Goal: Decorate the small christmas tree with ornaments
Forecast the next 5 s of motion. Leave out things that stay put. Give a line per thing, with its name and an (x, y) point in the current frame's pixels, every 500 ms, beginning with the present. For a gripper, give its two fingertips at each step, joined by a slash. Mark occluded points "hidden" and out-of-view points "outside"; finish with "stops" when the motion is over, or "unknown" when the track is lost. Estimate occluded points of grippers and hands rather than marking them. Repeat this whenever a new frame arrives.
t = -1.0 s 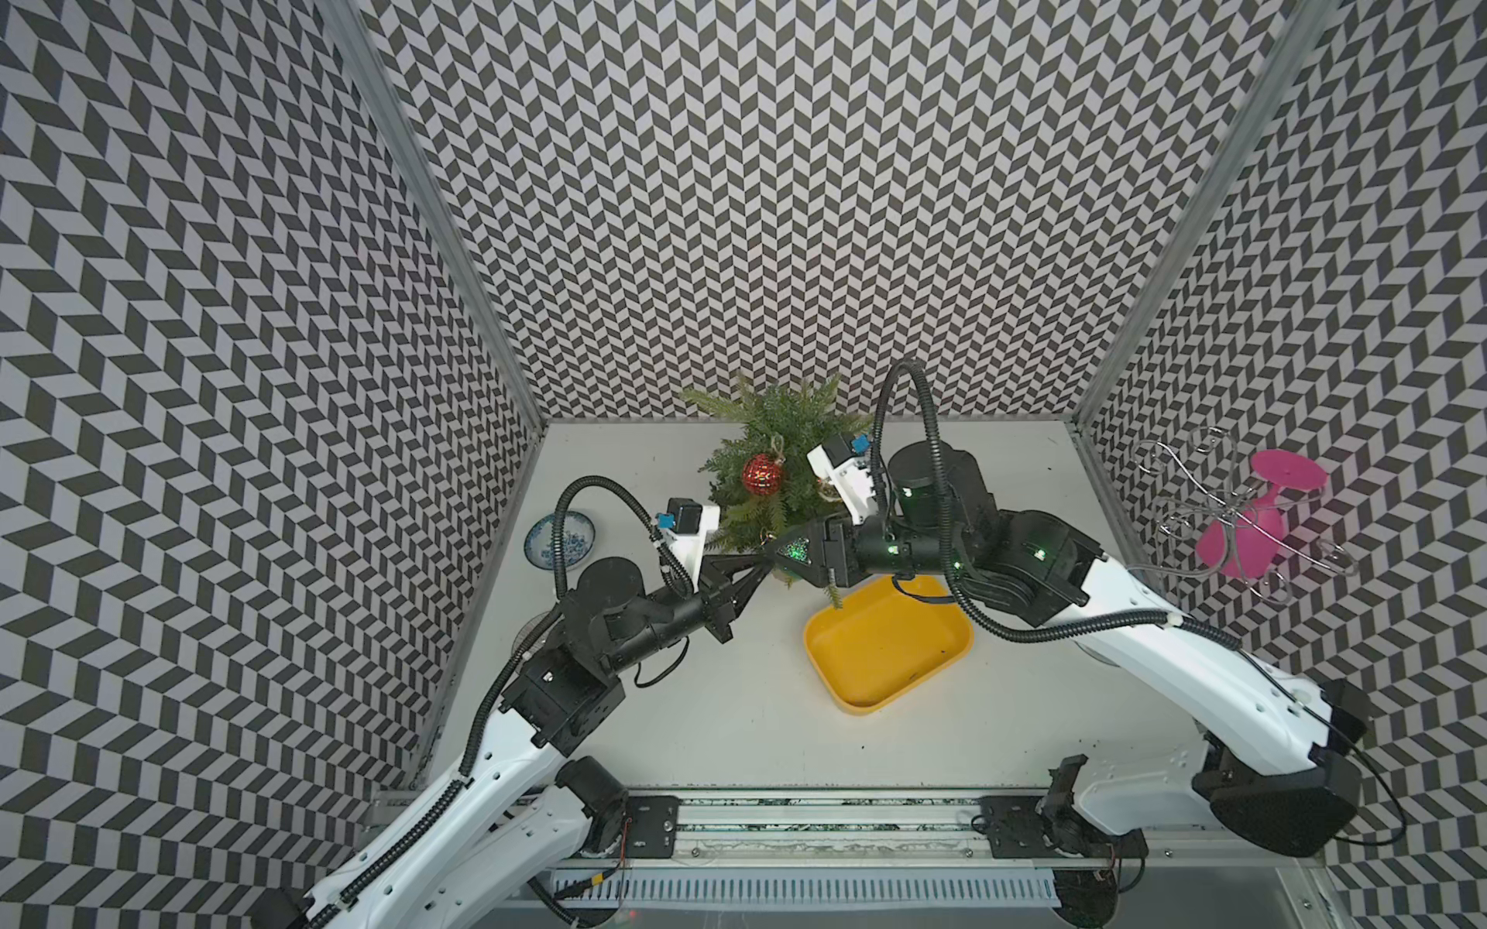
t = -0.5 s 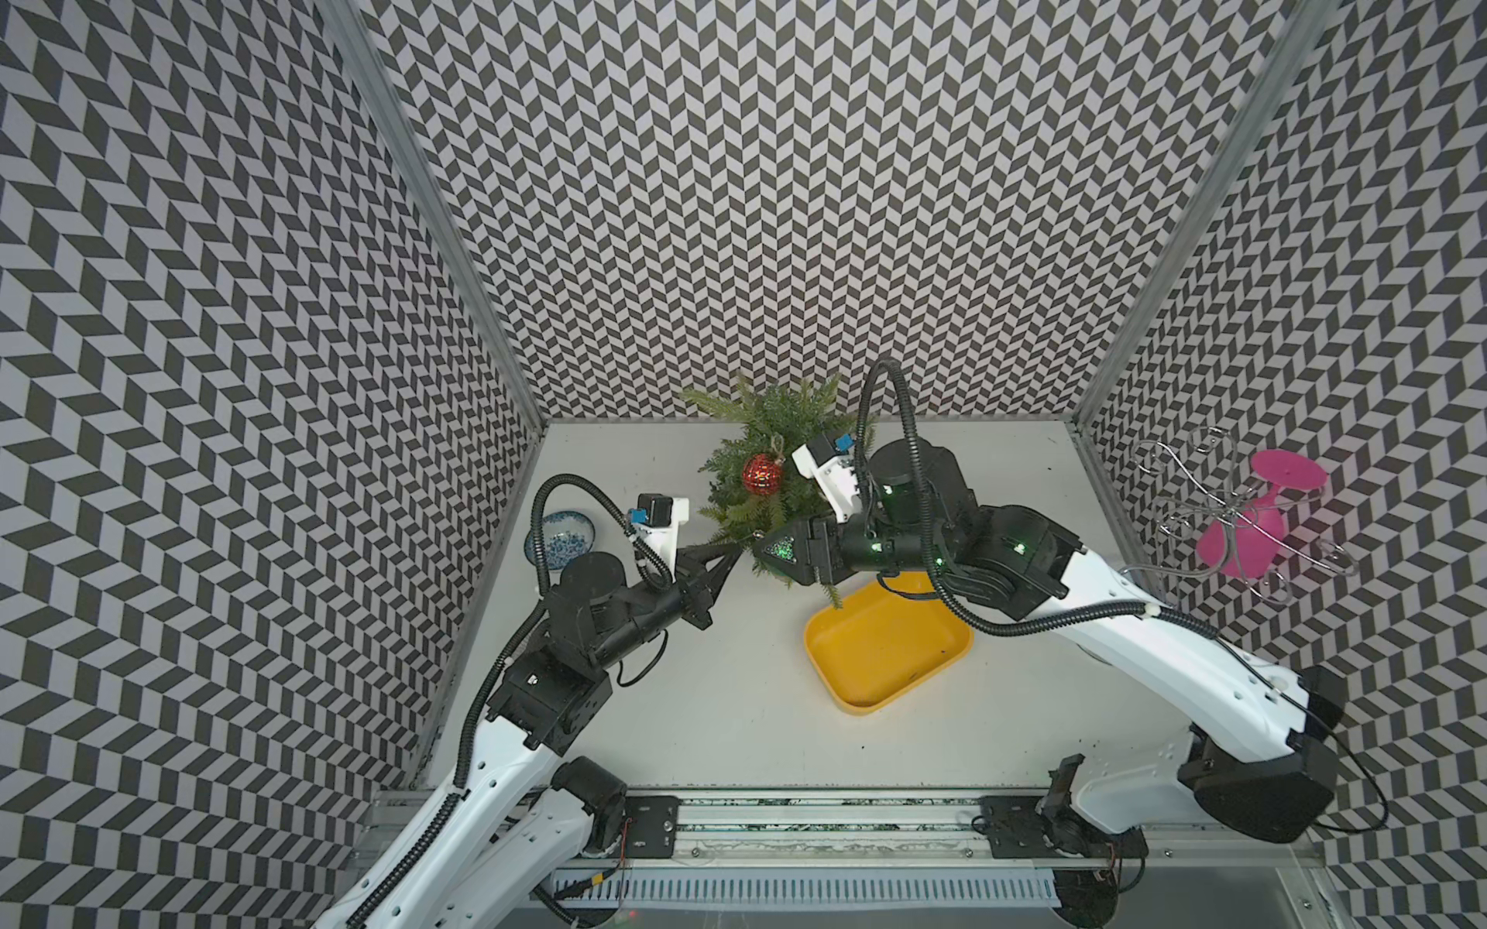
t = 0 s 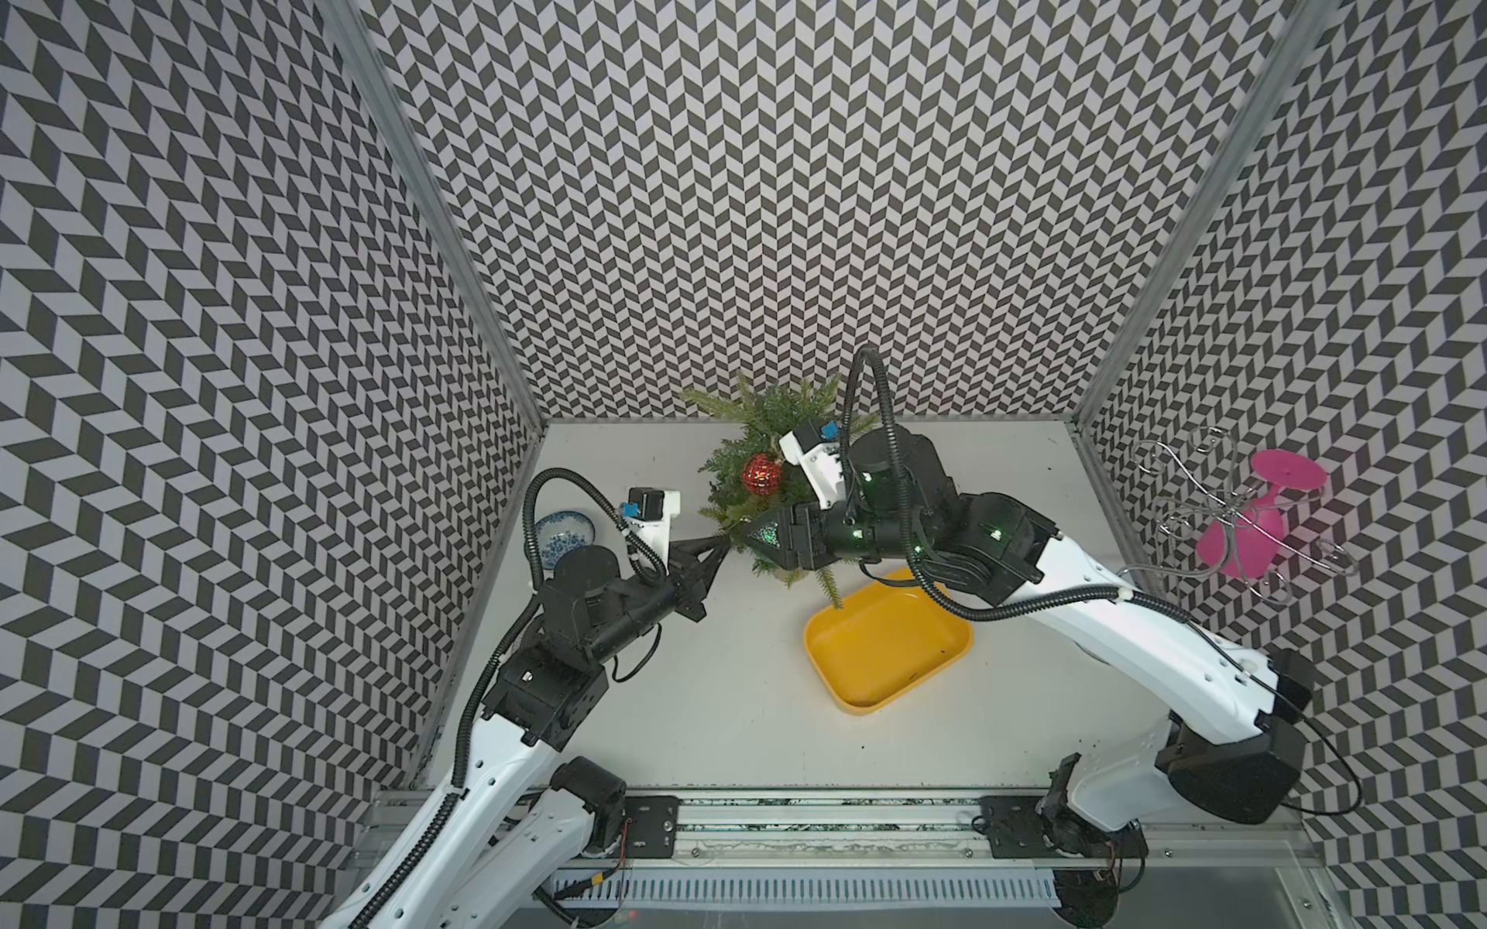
robot's left gripper: (729, 540)/(730, 541) (731, 542)/(732, 542) (725, 535)/(726, 535) (718, 527)/(720, 528) (723, 527)/(724, 528) (724, 529)/(725, 529) (722, 533)/(723, 533) (722, 533)/(724, 533) (723, 529)/(731, 532) (711, 524)/(730, 531) (719, 509)/(742, 517)

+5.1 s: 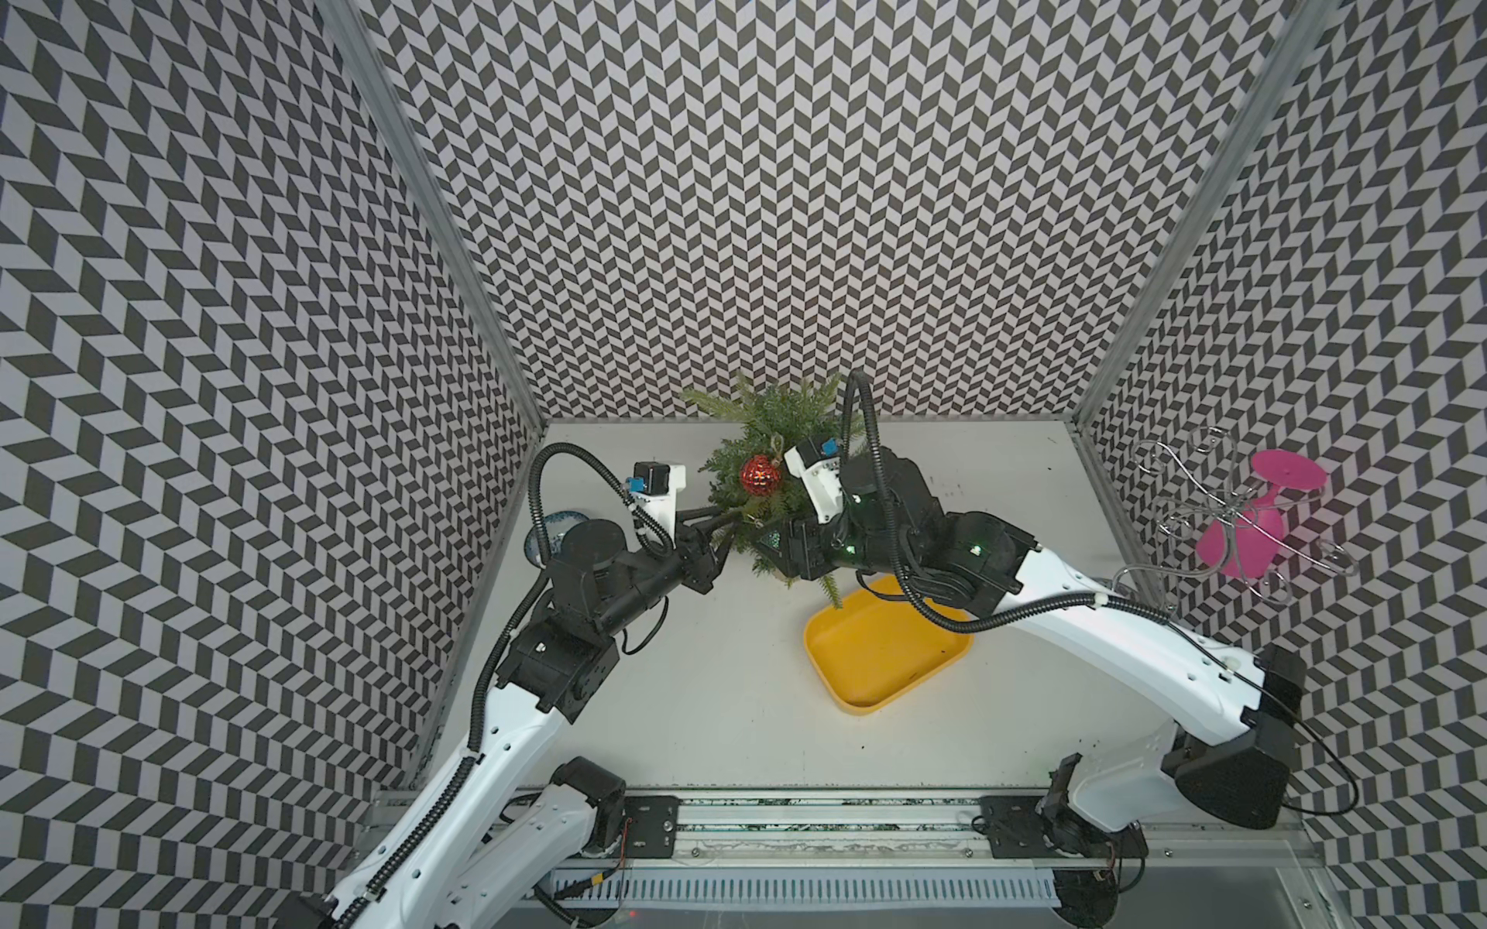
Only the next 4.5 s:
green ball ornament: (774, 543) (771, 548) (760, 556) (734, 559) (733, 556) (733, 553) (741, 550) stops
robot's left gripper: (724, 510)/(742, 516) (732, 504)/(738, 506) (733, 504)/(737, 506) (725, 502)/(740, 507) (713, 505)/(735, 513) (700, 524)/(731, 533) (671, 559)/(725, 567) (635, 571)/(694, 557) (572, 571)/(626, 544) (569, 562)/(625, 543)
robot's right gripper: (753, 538)/(783, 527) (749, 545)/(781, 532) (748, 552)/(782, 537) (771, 548)/(804, 533) (800, 550)/(833, 536) (826, 563)/(863, 549) (878, 552)/(930, 550) (962, 526)/(1019, 548) (1016, 549)/(1077, 579) (1031, 538)/(1090, 569)

